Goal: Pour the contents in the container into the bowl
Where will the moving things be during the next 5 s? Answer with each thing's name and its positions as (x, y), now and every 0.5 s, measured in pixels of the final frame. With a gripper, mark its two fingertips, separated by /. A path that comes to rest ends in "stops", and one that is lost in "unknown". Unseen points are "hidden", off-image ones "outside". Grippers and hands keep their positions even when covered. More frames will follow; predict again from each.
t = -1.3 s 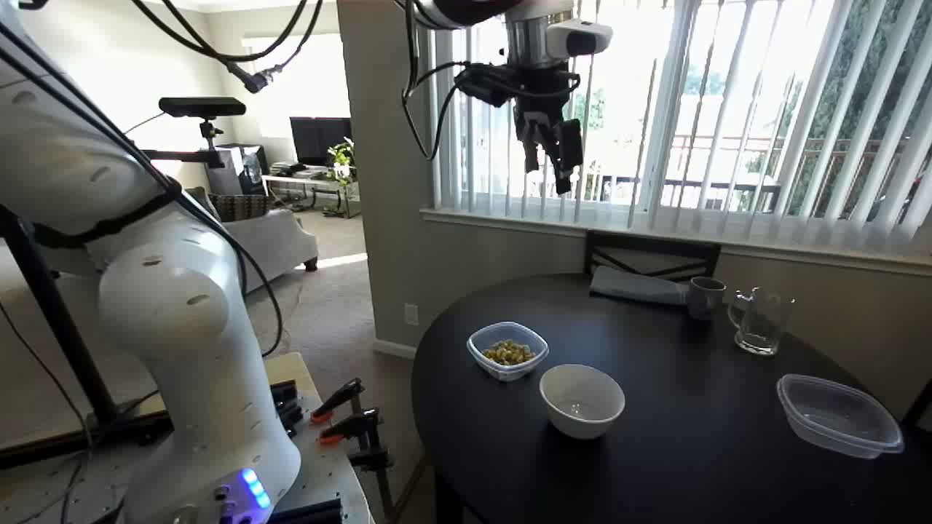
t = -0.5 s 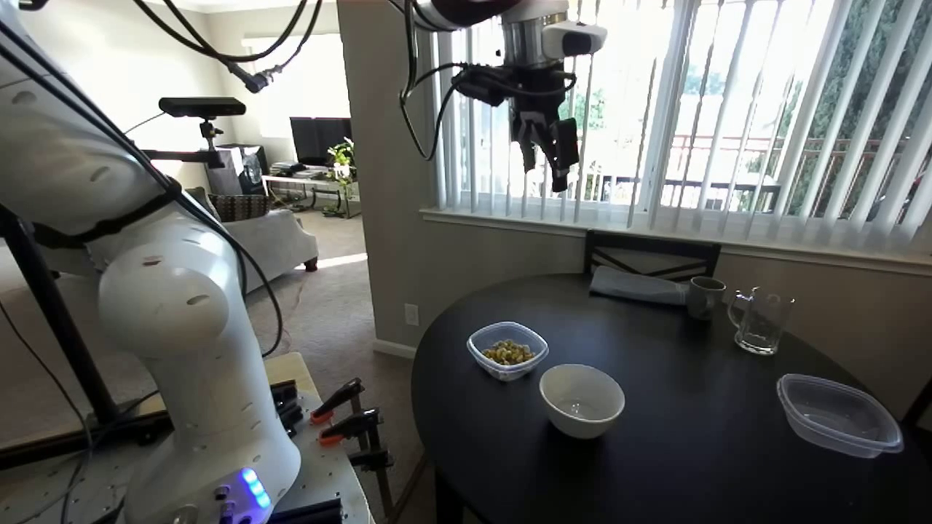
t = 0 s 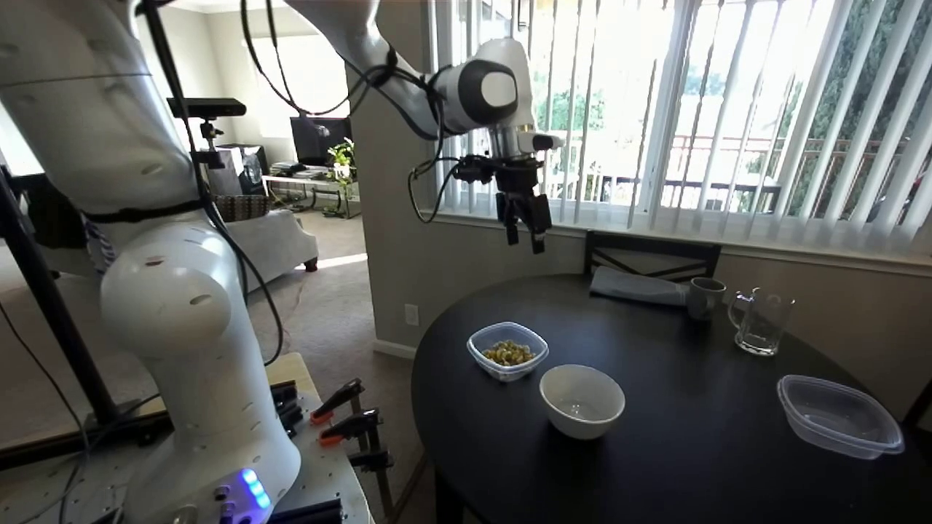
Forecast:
gripper: (538, 252)/(515, 245) (562, 290)/(540, 283) (564, 289)/(541, 282) (553, 319)/(530, 313) (554, 351)/(525, 345) (552, 363)/(517, 357) (536, 359)/(502, 350) (545, 351)/(513, 340) (547, 362)/(518, 348) (549, 367)/(522, 352) (561, 376)/(535, 359)

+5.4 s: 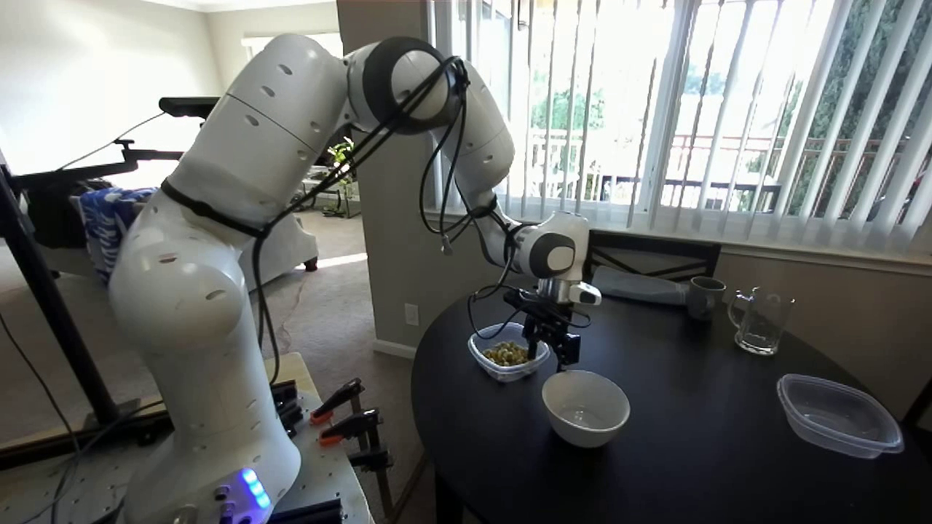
square plastic container: (508, 352) (507, 352) (506, 352) (504, 349) (505, 343) (502, 331) (503, 320) (534, 317) (564, 313) (594, 332) (615, 349)
yellow-green food pieces: (508, 355) (508, 355) (507, 355) (505, 352) (508, 348) (506, 341) (508, 335) (537, 334) (567, 333) (598, 354) (622, 373)
gripper: (559, 378)/(532, 360) (547, 375)/(520, 358) (536, 373)/(521, 364) (529, 368)/(525, 365) (531, 352)/(529, 350) (524, 323)/(522, 323) (511, 307)/(510, 307) (542, 297)/(540, 296) (568, 298)/(567, 298) (593, 315)/(593, 315) (606, 331)/(606, 331)

